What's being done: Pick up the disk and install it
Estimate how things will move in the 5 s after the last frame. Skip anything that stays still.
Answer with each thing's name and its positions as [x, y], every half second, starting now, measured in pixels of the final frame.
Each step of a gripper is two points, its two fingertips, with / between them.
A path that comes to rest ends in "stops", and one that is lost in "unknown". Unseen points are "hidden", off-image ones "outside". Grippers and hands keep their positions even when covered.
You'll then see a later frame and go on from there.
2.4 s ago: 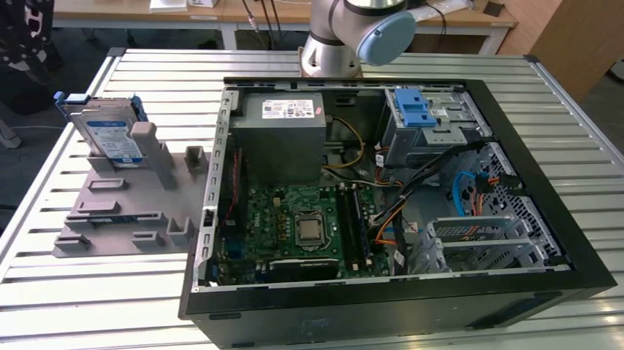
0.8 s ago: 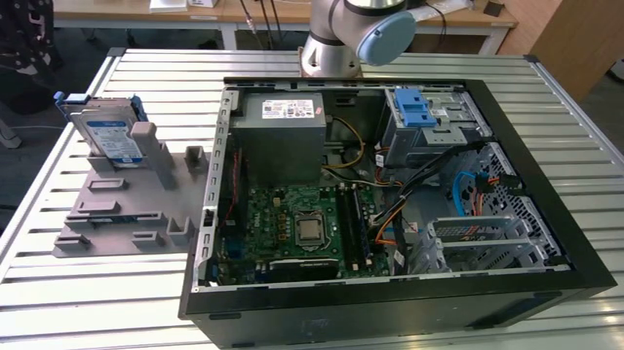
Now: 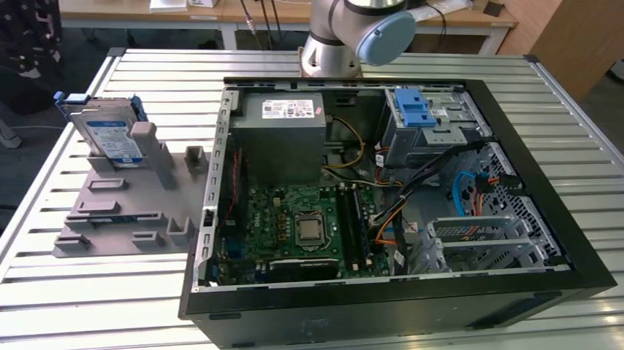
gripper: [56, 83]/[50, 89] [61, 79]/[47, 93] [64, 77]/[46, 97] [69, 77]/[50, 98] [72, 80]/[53, 102] [74, 84]/[56, 106] [77, 85]/[59, 106] [79, 87]/[61, 108] [81, 89]/[65, 110] [83, 93]/[68, 114] [86, 96]/[71, 117]

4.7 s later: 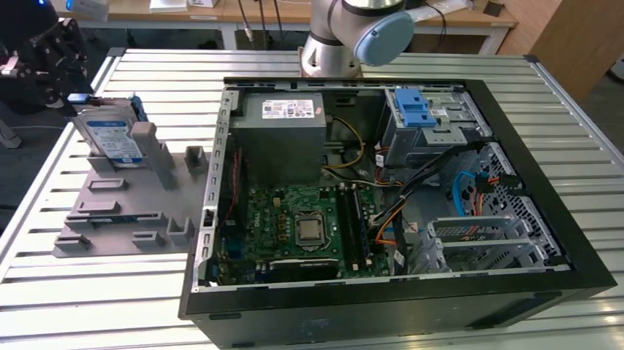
gripper: [84, 94]/[69, 116] [86, 99]/[73, 117] [87, 101]/[75, 118] [88, 105]/[78, 119] [89, 106]/[79, 121] [91, 107]/[79, 124] [91, 109]/[80, 126] stops

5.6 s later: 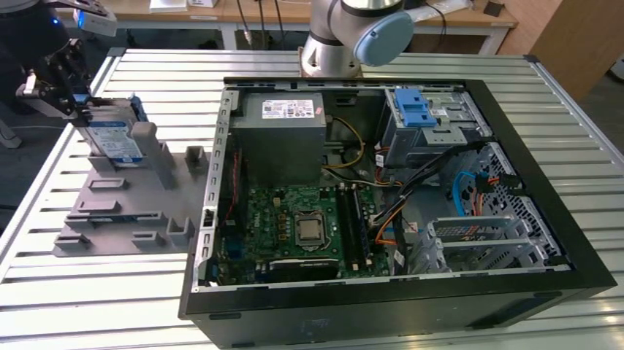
hard disk in blue caddy: [113, 132] [113, 132] [113, 132] [113, 132] [113, 131] [112, 131] [111, 130] [110, 128] [109, 126] [108, 123] [106, 120]
gripper: [90, 112]/[81, 127] [89, 114]/[82, 125] [89, 114]/[82, 125] [89, 113]/[82, 125] [88, 112]/[82, 124] [88, 112]/[81, 124] [87, 111]/[81, 123] [86, 109]/[79, 121] [85, 107]/[78, 118] [83, 103]/[76, 115] [81, 100]/[74, 112]

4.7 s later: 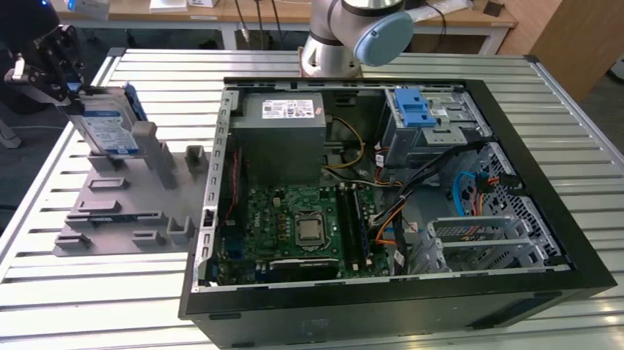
hard disk in blue caddy: [107, 122] [106, 118] [104, 115] [102, 112] [100, 108] [98, 105] [96, 102] [95, 99] [93, 95] [91, 92] [88, 87]
gripper: [82, 102]/[75, 114] [80, 99]/[73, 111] [77, 95]/[70, 107] [75, 91]/[67, 103] [73, 87]/[65, 99] [70, 84]/[63, 95] [68, 80]/[60, 92] [66, 77]/[58, 88] [63, 73]/[55, 85] [61, 69]/[53, 81] [58, 65]/[50, 76]

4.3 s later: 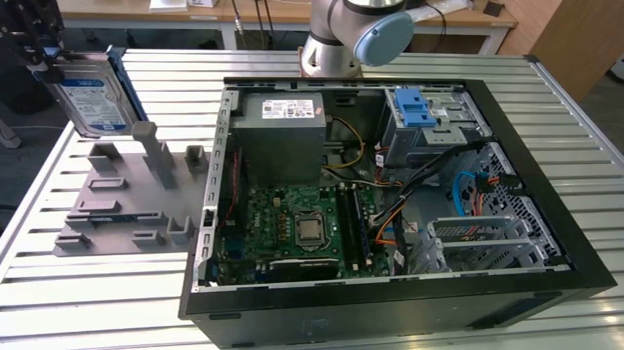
hard disk in blue caddy: [92, 93] [89, 89] [87, 85] [85, 80] [83, 76] [81, 72] [78, 67] [76, 61] [73, 56] [70, 50] [66, 44]
gripper: [62, 71]/[54, 82] [59, 66]/[51, 78] [56, 62]/[48, 74] [53, 57]/[44, 69] [50, 52]/[41, 64] [47, 47]/[38, 59] [44, 42]/[34, 54] [40, 36]/[30, 48] [36, 30]/[26, 41] [32, 23]/[21, 34] [27, 16]/[16, 27]

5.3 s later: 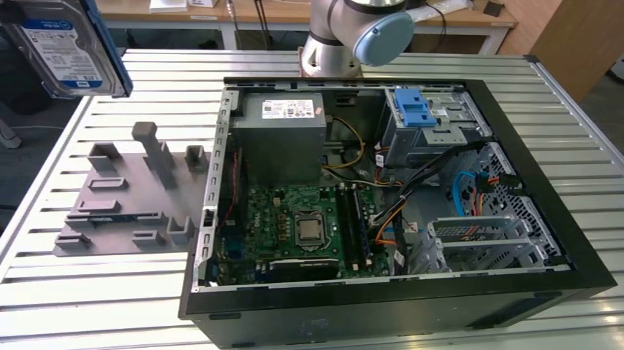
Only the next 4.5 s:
hard disk in blue caddy: [64, 40] [61, 33] [61, 29] [63, 26] [67, 24] [72, 23] [78, 23] [83, 25] [88, 27] [94, 29]
gripper: [24, 11]/[13, 23] [19, 3]/[8, 14] outside/[6, 9] outside/[10, 6] outside/[15, 4] outside/[21, 3] outside/[27, 3] outside/[31, 4] outside/[37, 7] outside/[43, 9]

